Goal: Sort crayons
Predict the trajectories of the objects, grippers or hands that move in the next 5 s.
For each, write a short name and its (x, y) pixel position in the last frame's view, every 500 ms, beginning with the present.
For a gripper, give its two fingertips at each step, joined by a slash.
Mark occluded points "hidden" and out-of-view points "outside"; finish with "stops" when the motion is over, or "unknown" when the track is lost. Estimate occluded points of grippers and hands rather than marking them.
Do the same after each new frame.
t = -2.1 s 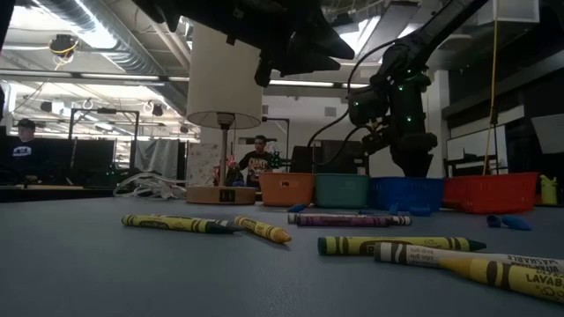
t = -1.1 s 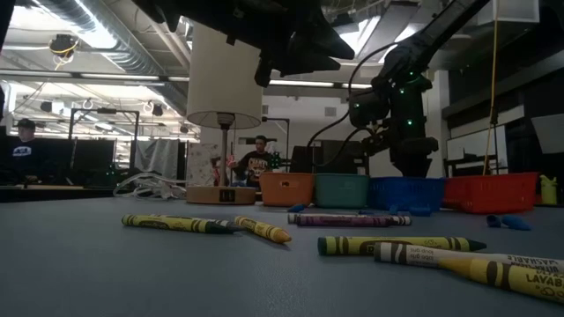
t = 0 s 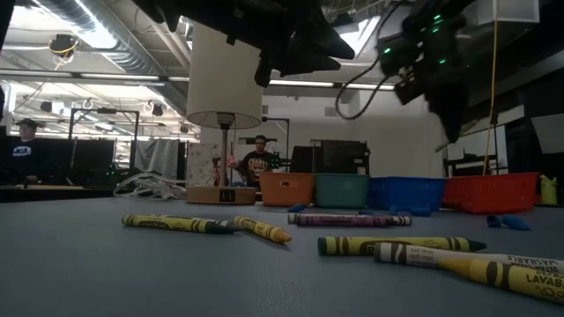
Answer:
yellow-orange crayon: (263, 229) (263, 229) (263, 229) (263, 229) (262, 229) (261, 228) (275, 209) (309, 161) (343, 114) (381, 93) (403, 129)
green crayon: (176, 224) (176, 224) (176, 224) (176, 224) (176, 224) (175, 224) (166, 225) (144, 227) (123, 229) (110, 231) (110, 231)
gray crayon: (197, 223) (197, 223) (197, 223) (197, 223) (196, 223) (195, 223) (189, 223) (176, 225) (163, 227) (155, 228) (155, 228)
robot's left gripper: (344, 64)/(353, 54) (344, 65)/(353, 54) (338, 78)/(348, 69) (332, 82)/(328, 70) (310, 178)/(295, 175) (291, 249)/(273, 255) (289, 251)/(285, 252) (330, 220)/(330, 220) (385, 97)/(385, 97) (392, 71)/(393, 71) (409, 110)/(410, 110)
robot's right gripper: (451, 144)/(451, 145) (461, 150)/(462, 150) (447, 158)/(450, 156) (446, 159)/(451, 156) (446, 159)/(451, 156) (446, 159)/(451, 156) (446, 159)/(451, 156) (446, 159)/(451, 156) (445, 158)/(451, 156) (445, 156)/(450, 153) (434, 118)/(439, 117)

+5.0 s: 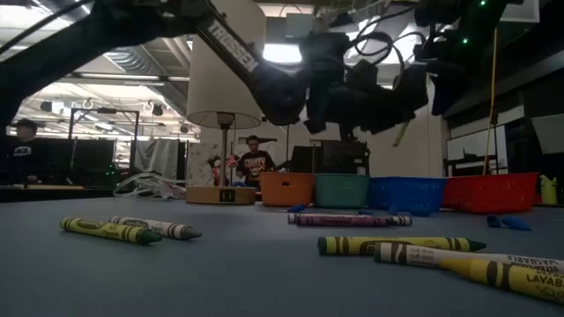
gray crayon: (155, 228) (155, 228) (155, 228) (155, 228) (155, 228) (155, 228) (159, 227) (182, 223) (282, 181) (351, 135) hidden
robot's left gripper: (409, 110)/(410, 110) (396, 121)/(404, 116) (407, 100)/(416, 95) (328, 97)/(330, 86) (262, 87)/(253, 73) (146, 205)/(124, 206) (135, 234)/(115, 238) (128, 236)/(127, 236) (238, 189)/(237, 189) (372, 126)/(373, 125) (346, 139)/(347, 139)
robot's right gripper: (434, 118)/(439, 117) (429, 114)/(434, 117) (427, 108)/(429, 114) (414, 99)/(413, 106) (411, 97)/(407, 105) (411, 96)/(407, 104) (411, 96)/(407, 104) (411, 96)/(407, 104) (415, 99)/(411, 107) (447, 125)/(443, 127) (446, 126)/(442, 127)

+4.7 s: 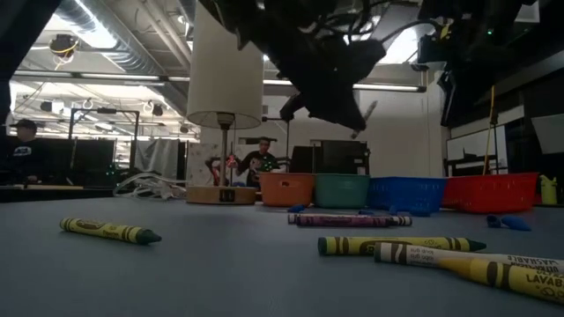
robot's left gripper: (362, 127)/(363, 126) (341, 150)/(342, 150) (338, 158)/(339, 158) (333, 158)/(340, 156) (345, 157)/(353, 155) (378, 156)/(387, 152) (360, 184)/(369, 182) (329, 198)/(336, 199) (307, 232)/(314, 235) (308, 235)/(310, 236) (327, 219)/(328, 219)
robot's right gripper: (448, 126)/(444, 127) (446, 126)/(442, 127) (446, 126)/(442, 127) (446, 126)/(442, 127) (427, 109)/(422, 117) (423, 136)/(416, 145) (391, 131)/(386, 141) (388, 130)/(380, 141) (393, 128)/(383, 137) stops

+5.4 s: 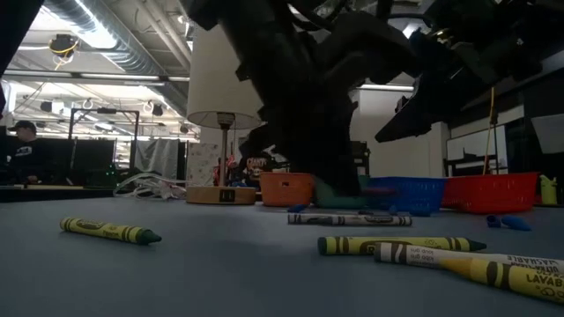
robot's left gripper: (349, 196)/(351, 196) (344, 170)/(345, 169) (314, 159)/(315, 158) (303, 160)/(306, 159) (303, 161)/(312, 160) (311, 126)/(321, 125) (298, 115)/(307, 114) (303, 109)/(313, 106) stops
robot's right gripper: (383, 133)/(377, 140) (375, 109)/(373, 114) (375, 108)/(372, 113) (375, 109)/(373, 114) (385, 113)/(379, 119) (388, 124)/(377, 134) (385, 175)/(375, 177) (392, 215)/(380, 212) (396, 221)/(383, 218) (398, 225)/(384, 221) (391, 229)/(383, 226)

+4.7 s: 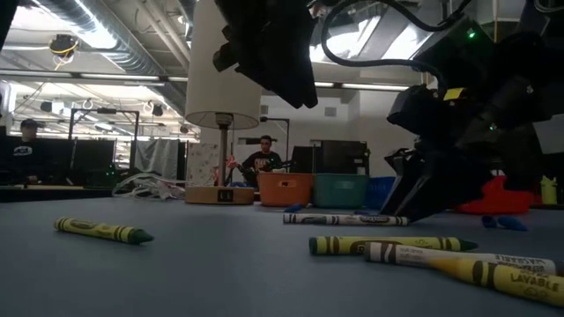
purple crayon: hidden hidden (347, 211) (311, 142) (300, 120) (296, 127) (292, 129) (292, 129) hidden hidden hidden
robot's left gripper: (303, 109)/(313, 106) (303, 109)/(313, 107) (282, 110)/(291, 108) (280, 103)/(288, 100) (281, 102)/(289, 99) (281, 101)/(289, 99) (281, 101)/(289, 99) (281, 102)/(289, 100) (282, 102)/(290, 100) (312, 145)/(322, 142) (308, 194)/(314, 194)
robot's right gripper: (395, 231)/(382, 226) (389, 228)/(385, 227) (390, 217)/(388, 217) (327, 135)/(327, 136) (316, 129)/(318, 129) (303, 133)/(304, 134) (300, 134)/(301, 135) (300, 134)/(302, 135) (294, 130)/(304, 138) (313, 85)/(317, 93) (379, 60)/(371, 74)

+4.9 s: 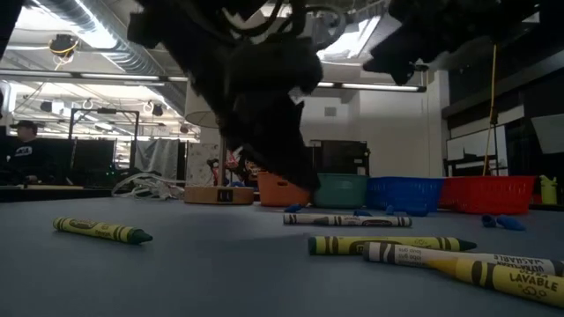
gray crayon: (332, 219) (333, 219) (334, 219) (335, 219) (345, 195) (350, 158) (336, 143) hidden hidden hidden hidden
gray crayon: (361, 221) (362, 221) (362, 222) (363, 222) (388, 226) (403, 229) stops
robot's left gripper: (312, 185)/(319, 185) (297, 210)/(303, 210) (300, 222)/(305, 224) (300, 229)/(302, 230) (317, 210)/(317, 210) (342, 163)/(343, 162) (332, 144)/(332, 143) (320, 146)/(325, 142) (322, 146)/(328, 141) stops
robot's right gripper: (368, 54)/(362, 67) (401, 79)/(389, 92) (419, 97)/(405, 106) (422, 107)/(409, 117) (420, 108)/(408, 120) (422, 149)/(407, 159) (428, 174)/(410, 183) (419, 163)/(402, 173) (446, 159)/(419, 168) (450, 169)/(421, 172) (438, 236)/(412, 229)

